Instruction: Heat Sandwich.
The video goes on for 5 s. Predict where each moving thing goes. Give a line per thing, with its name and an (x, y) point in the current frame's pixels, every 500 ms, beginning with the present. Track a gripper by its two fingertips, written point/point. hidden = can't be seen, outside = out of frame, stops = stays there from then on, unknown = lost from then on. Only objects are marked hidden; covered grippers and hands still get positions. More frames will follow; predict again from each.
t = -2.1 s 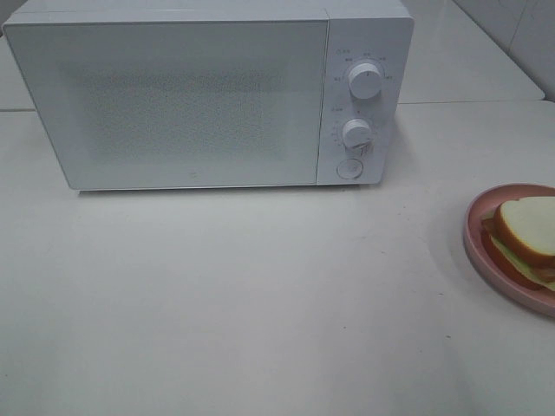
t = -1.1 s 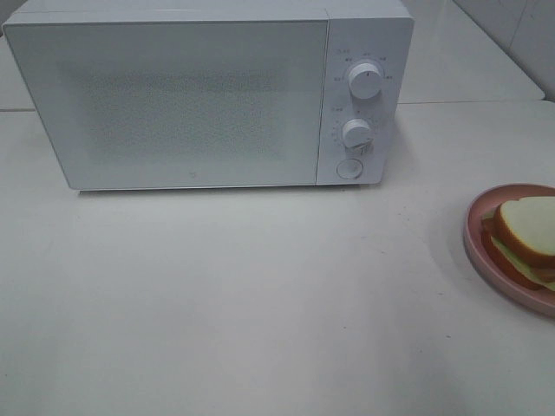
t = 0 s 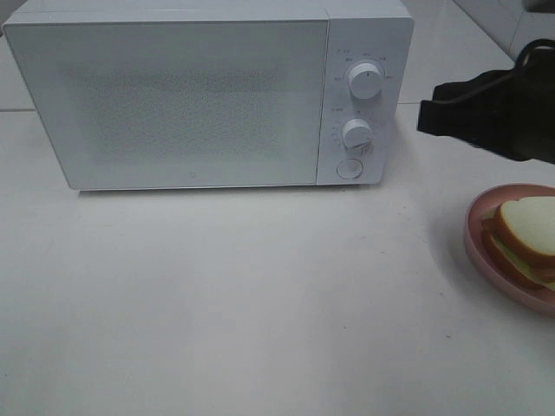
white microwave door: (179, 106) (179, 106) (179, 106) (179, 106) (179, 106) (179, 106) (179, 106) (179, 106) (179, 106) (179, 106) (164, 132)
black robot gripper: (435, 90)/(442, 88) (382, 150)/(388, 149) (372, 180)/(377, 181) (365, 179)/(369, 183) (356, 179)/(358, 185) (340, 177)/(342, 182) (335, 179)/(337, 183) (340, 172)/(341, 177) (346, 164)/(348, 169) (341, 166)/(343, 172) (341, 166)/(343, 171)

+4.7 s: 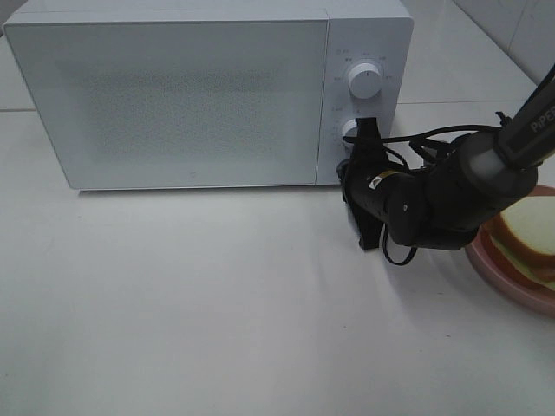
white microwave door: (179, 106) (153, 150) (123, 180) (104, 191) stops
black robot gripper: (341, 166)/(343, 172) (341, 166)/(343, 171) (341, 166)/(343, 171) (343, 165)/(345, 170) (357, 162)/(359, 167) (378, 153)/(382, 157) (390, 138)/(395, 141) (388, 137)/(406, 139) (384, 161)/(432, 157) (439, 181)/(500, 165) (494, 192)/(551, 179)

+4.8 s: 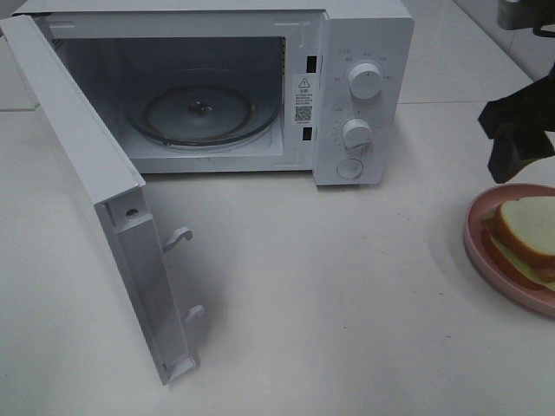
black robot gripper: (499, 181)/(553, 166) (487, 207)/(545, 197) (474, 234)/(537, 228) (465, 248)/(528, 242) (456, 252)/(516, 246) (452, 253)/(510, 246) (451, 256)/(508, 250) (447, 275)/(500, 268) (454, 280)/(497, 271) (476, 275)/(492, 265) (476, 275)/(492, 265)

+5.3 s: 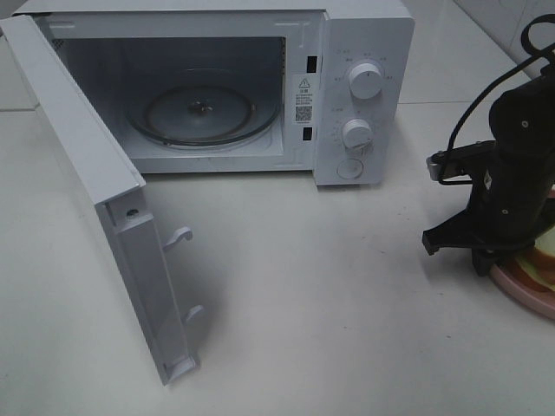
pink plate with sandwich: (545, 251) (549, 246) (552, 236) (553, 199) hidden (545, 217) (478, 216) (412, 215) (314, 222) (306, 226) (284, 207)
black robot gripper: (481, 276)/(495, 265) (493, 276)/(504, 265) (501, 275)/(512, 263) (518, 245)/(528, 236) (539, 260)/(548, 248) (532, 260)/(538, 241) (485, 243)/(488, 220) (438, 227)/(438, 199) (362, 222)/(359, 192) (356, 224)/(353, 195) (332, 205)/(329, 177)

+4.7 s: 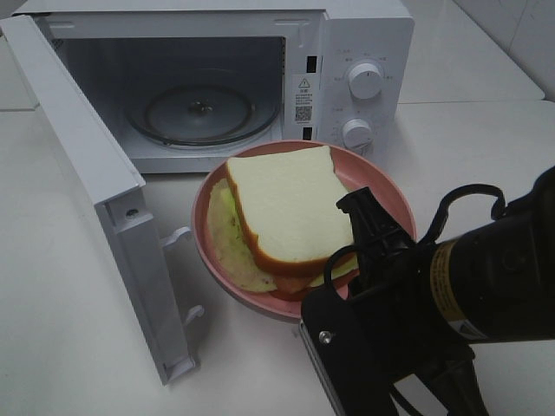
pink plate with sandwich: (304, 227) (271, 193) (238, 159) (219, 132) (204, 122) (198, 122) (201, 111) (204, 105) (206, 105) (210, 106) (211, 107)
black robot gripper: (354, 225)/(350, 196) (318, 191)/(315, 164) (282, 157)/(279, 133) (255, 131)/(252, 108) (235, 112)/(232, 91) (226, 96)/(223, 75) (221, 92)/(219, 74) (219, 92)/(216, 75) (218, 96)/(216, 78) (218, 103)/(217, 81) (220, 114)/(218, 85)

